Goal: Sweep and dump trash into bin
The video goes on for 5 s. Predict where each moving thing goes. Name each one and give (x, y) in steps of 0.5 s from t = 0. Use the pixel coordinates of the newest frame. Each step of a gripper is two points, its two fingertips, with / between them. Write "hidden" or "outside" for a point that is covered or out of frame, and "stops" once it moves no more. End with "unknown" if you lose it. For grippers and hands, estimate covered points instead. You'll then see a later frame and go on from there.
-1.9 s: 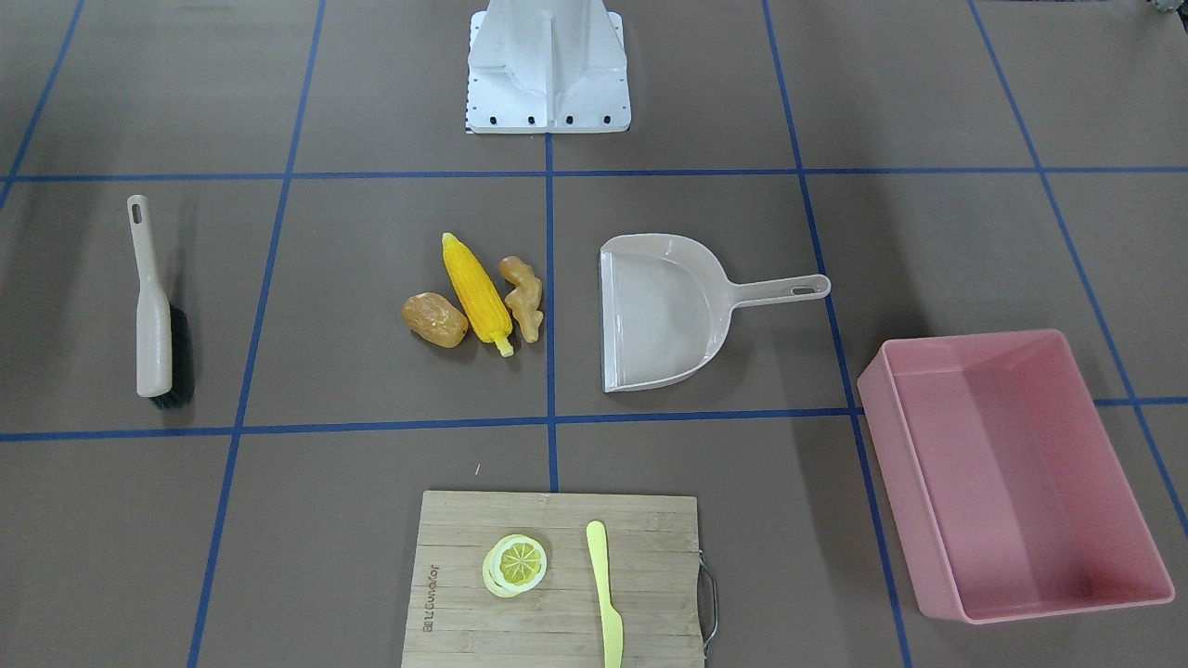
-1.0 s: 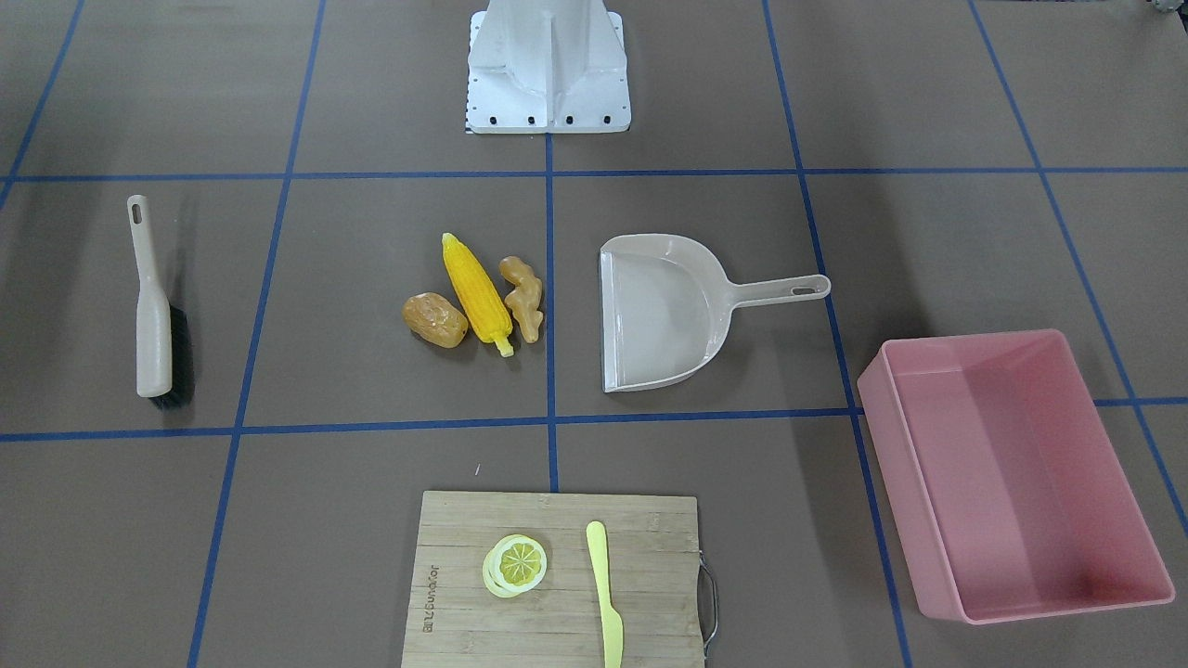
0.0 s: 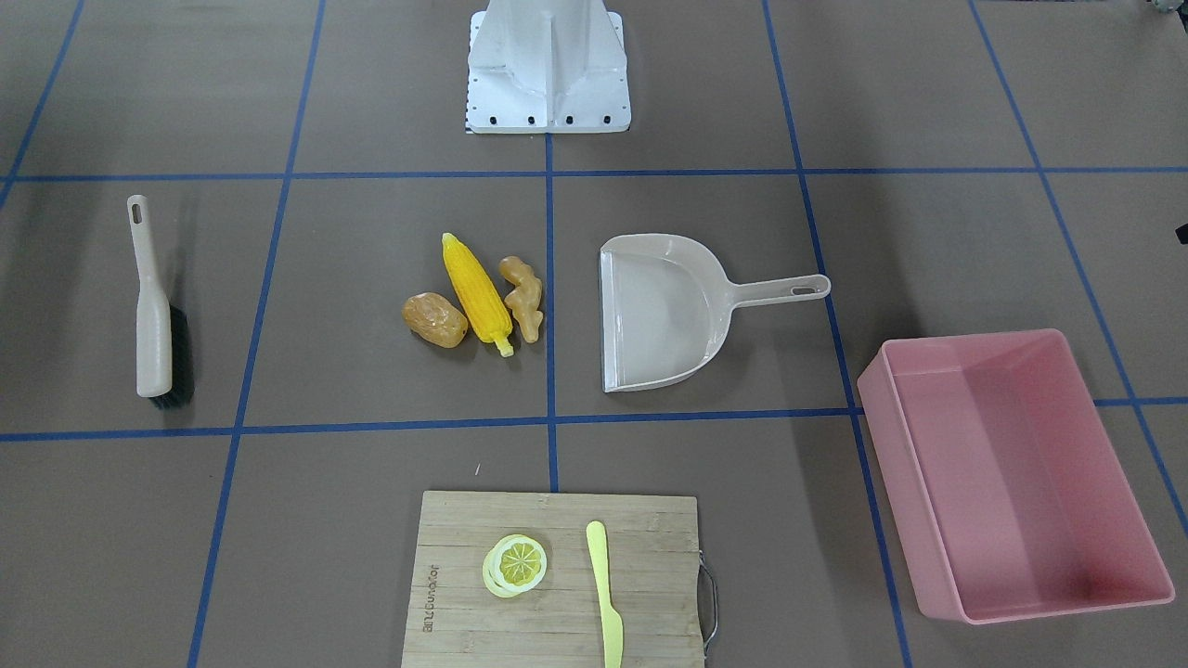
white brush with black bristles: (156, 319) (156, 319) (156, 319) (156, 319) (156, 319) (155, 320) (149, 325) (149, 334) (129, 348) (115, 358) (117, 356)
robot's left gripper: outside/(1181, 240) outside/(1181, 241) outside/(1182, 243) outside/(1186, 247) outside/(1140, 234) (1126, 242)/(1035, 217) (958, 247)/(880, 210) (831, 240)/(779, 195) (779, 284)/(753, 233) (769, 309)/(748, 258) (769, 322)/(752, 271)
robot's right gripper: outside outside (85, 252)/(12, 260) (155, 230)/(87, 241) (179, 223)/(114, 236) (169, 229)/(136, 235) (164, 231)/(145, 234) (170, 244)/(150, 248) (167, 262)/(146, 265) (145, 261)/(124, 264) (155, 253)/(135, 258)

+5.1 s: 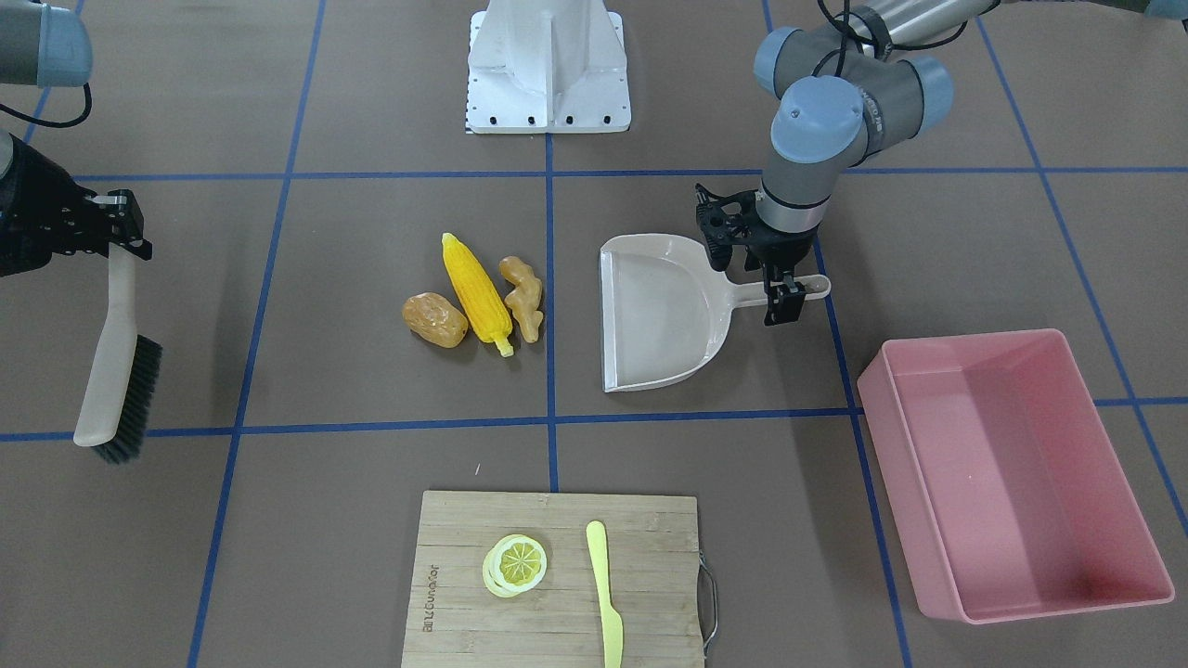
white brush with black bristles: (117, 356) (175, 336) (192, 322) (206, 308) (233, 293) (321, 274) (369, 266) (381, 267) (398, 261) (434, 253) (475, 245)
white dustpan: (676, 310) (676, 310) (665, 312) (654, 315) (642, 316) (627, 307) stops
yellow corn cob: (477, 293) (477, 293) (477, 293) (477, 293) (477, 293) (477, 293) (477, 293) (477, 293) (479, 293) (501, 289) (529, 284)
tan ginger root: (523, 297) (523, 297) (523, 297) (523, 297) (523, 297) (523, 297) (523, 297) (523, 297) (526, 295) (548, 296) (574, 297)
brown potato: (434, 319) (434, 319) (434, 319) (434, 319) (434, 319) (434, 319) (437, 320) (441, 321) (449, 326) (454, 332) (457, 338)
robot's left gripper: (769, 322)/(752, 271) (762, 308)/(750, 272) (763, 302)/(756, 284) (735, 305)/(729, 286) (729, 306)/(723, 288) (707, 298)/(702, 280) (704, 296)/(699, 278) (711, 298)/(706, 280) stops
robot's right gripper: (157, 253)/(136, 258) (205, 230)/(186, 237) (217, 201)/(200, 209) (203, 184)/(189, 193) (249, 190)/(237, 198) (347, 178)/(334, 186) (391, 161)/(380, 168) (393, 170)/(382, 177) (410, 168)/(399, 175) (433, 161)/(422, 168) (470, 151)/(459, 158)

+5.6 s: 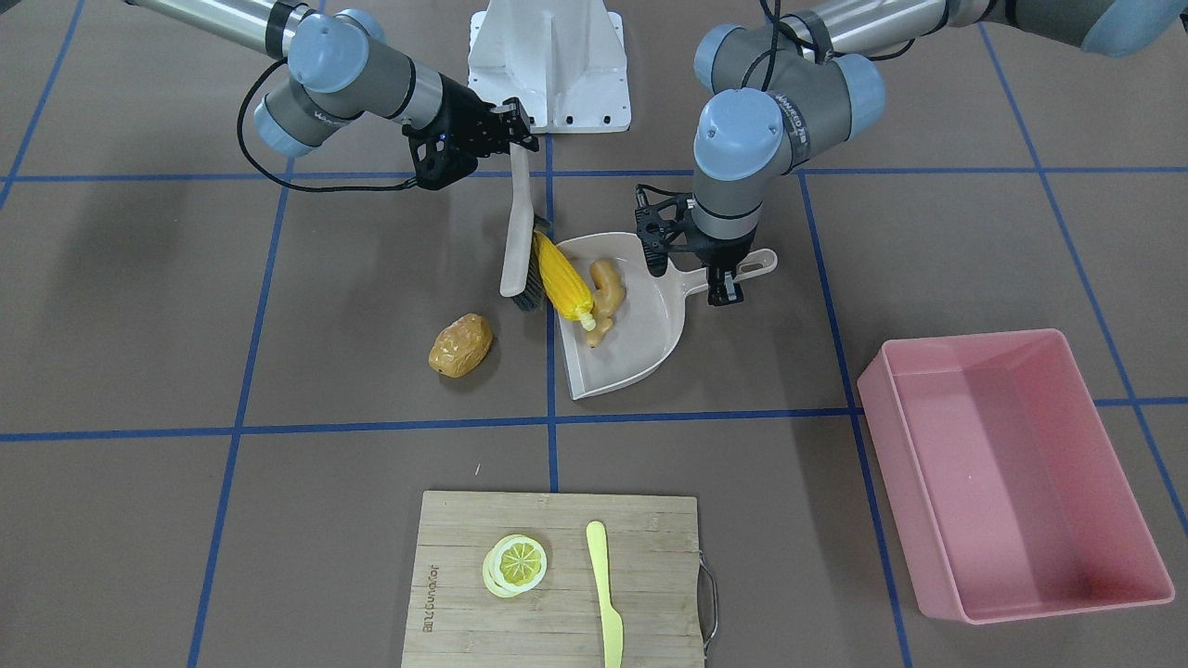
white brush with black bristles: (523, 236) (533, 241) (542, 247) (551, 252) (498, 269) (444, 285) (421, 294) (485, 285) (535, 277) (537, 282) (468, 309)
yellow corn cob: (562, 278) (581, 286) (600, 293) (618, 301) (615, 300) (611, 299) (609, 299) (609, 300) (611, 301) (614, 302) (604, 301)
tan ginger root: (605, 299) (621, 296) (636, 294) (651, 291) (650, 293) (649, 294) (648, 295) (647, 295) (646, 295) (644, 295) (636, 296)
brown potato: (460, 345) (460, 345) (460, 345) (460, 345) (460, 345) (460, 345) (472, 345) (517, 344) (559, 342) (585, 340) (578, 340)
robot's right gripper: (539, 145)/(527, 151) (575, 142)/(561, 148) (600, 149)/(586, 155) (579, 156)/(564, 162) (460, 179)/(446, 184) (384, 207)/(371, 213) (453, 193)/(440, 198) (531, 185)/(517, 190) (567, 185)/(553, 190) (584, 179)/(569, 184) (588, 171)/(572, 176)

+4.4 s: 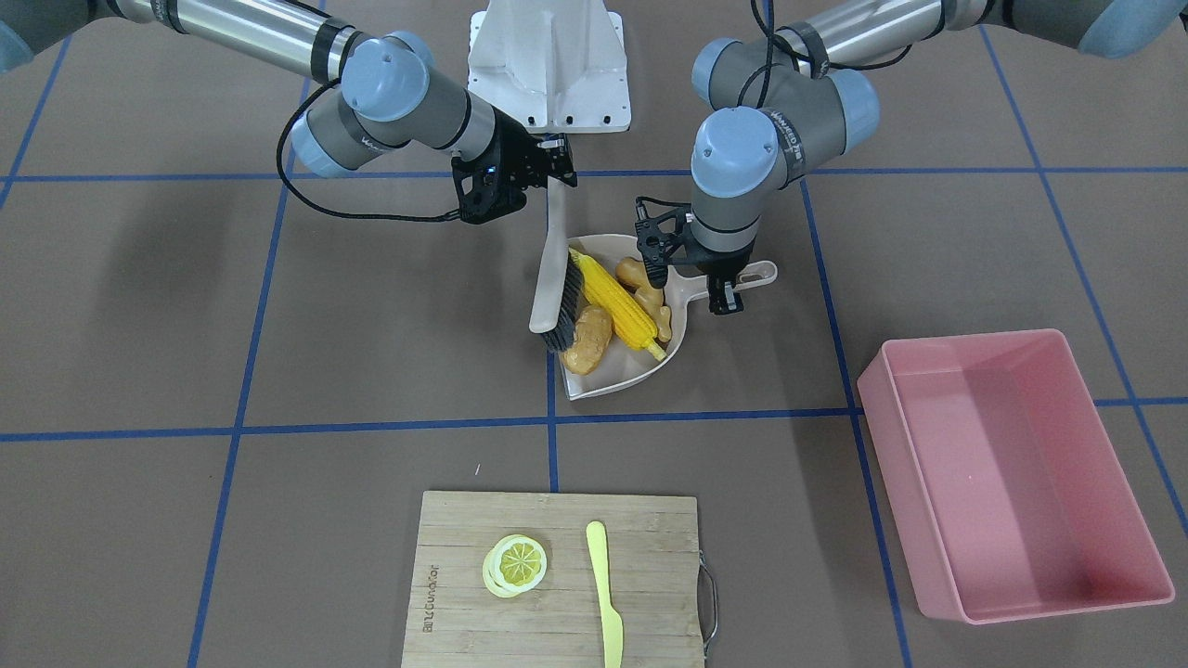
white brush with black bristles: (555, 275) (486, 302) (417, 329) (347, 356) (296, 359) (245, 361) (193, 364) (205, 354) (189, 347) (169, 341) (181, 340)
white dustpan: (629, 312) (621, 311) (612, 309) (603, 308) (702, 336) (802, 365) (901, 393) (1081, 388) (1134, 383) (1173, 377) (1126, 409)
yellow corn cob: (616, 302) (606, 301) (597, 300) (587, 299) (681, 321) (777, 343) (872, 365) (1055, 357) (1111, 360) (1154, 364) (1108, 391)
tan ginger root: (646, 295) (638, 296) (630, 296) (622, 297) (710, 314) (799, 331) (888, 349) (1063, 335) (1121, 331) (1167, 328) (1124, 357)
brown potato: (587, 340) (580, 340) (573, 341) (566, 341) (684, 371) (803, 401) (922, 430) (1117, 424) hidden hidden (1155, 455)
robot's left gripper: (715, 307)/(710, 289) (712, 309)/(707, 291) (705, 311)/(700, 293) (691, 318)/(687, 300) (736, 350)/(727, 330) (858, 371)/(842, 350) (1011, 371)/(989, 349) (1156, 357)/(1130, 335) outside outside outside
robot's right gripper: (580, 180)/(565, 186) (591, 173)/(576, 178) (547, 181)/(530, 185) (402, 240)/(385, 244) (326, 268)/(308, 270) (266, 267)/(248, 269) (230, 263)/(212, 264) (232, 253)/(213, 255) (216, 250)/(196, 252) (204, 242)/(184, 243) (216, 243)/(197, 243)

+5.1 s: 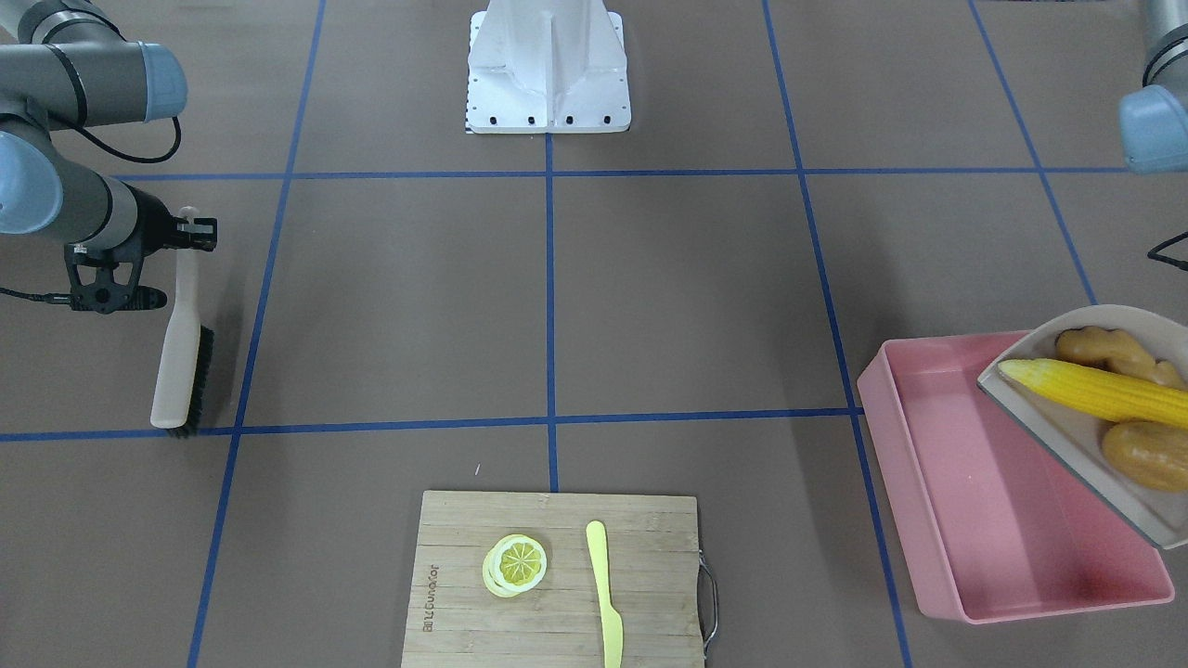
white brush with black bristles: (182, 340) (190, 338) (198, 336) (208, 343) (213, 342) stops
white dustpan: (1121, 412) (1111, 398) (1103, 386) (1110, 390) (1122, 386) (1134, 382) (1145, 379) (1152, 382) (1155, 385) (1147, 388) (1130, 396)
yellow corn cob: (1103, 393) (1093, 388) (1083, 387) (1069, 445) (1047, 481) (1024, 517) (1008, 544) stops
tan ginger root: (1119, 360) (1100, 350) (1079, 345) (1041, 380) (1010, 403) (979, 427) (956, 443) stops
brown potato: (1155, 455) (1133, 443) (1105, 438) (1010, 505) (998, 532) (987, 559) (978, 579) stops
robot's left gripper: outside outside outside outside outside outside outside outside outside outside outside/(1171, 271)
robot's right gripper: (217, 242)/(197, 243) (225, 240)/(205, 240) (229, 240)/(209, 240) (238, 245)/(218, 246) (239, 248)/(220, 249) (246, 250)/(214, 251) (249, 251)/(212, 251) (220, 271)/(149, 271) (51, 297)/outside outside outside

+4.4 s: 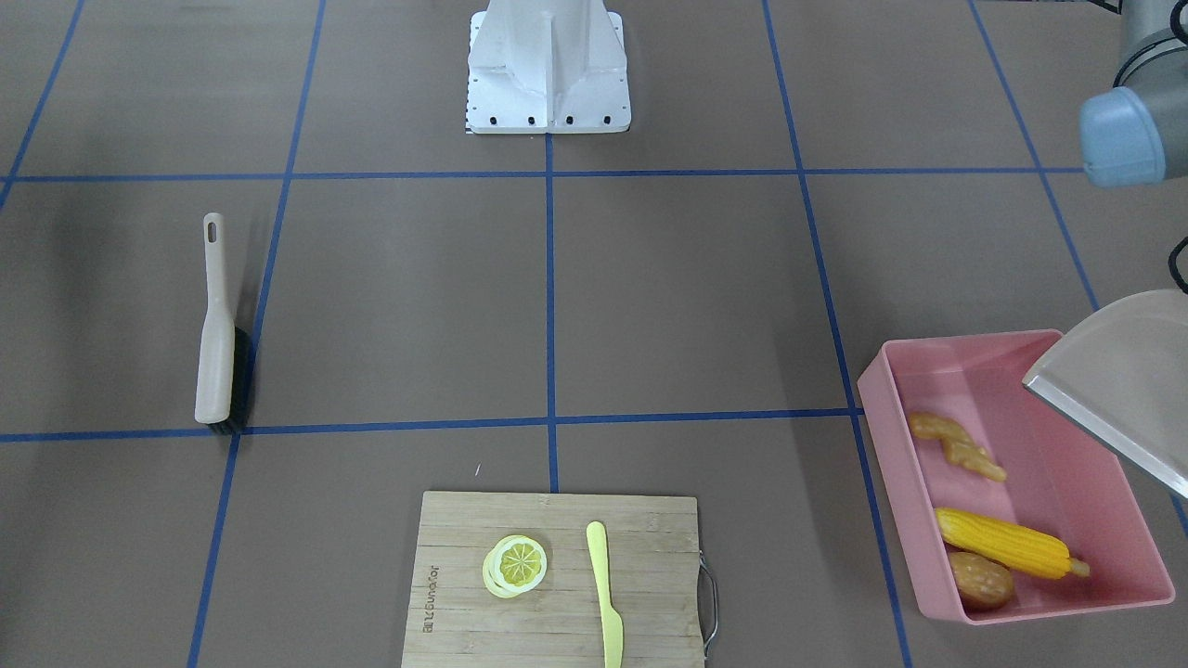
white dustpan: (1151, 386) (1135, 394) (1118, 402) (1053, 403) (855, 384) (710, 360) (661, 328) (619, 302) stops
robot's left gripper: outside outside/(1184, 270) (1182, 279)/(1152, 274) (1104, 304)/(1075, 292) (880, 301)/(858, 282) (761, 293)/(746, 271) (716, 285)/(708, 266) (708, 286)/(703, 269) (698, 289)/(693, 272) (703, 298)/(694, 264) (756, 313)/(730, 261)

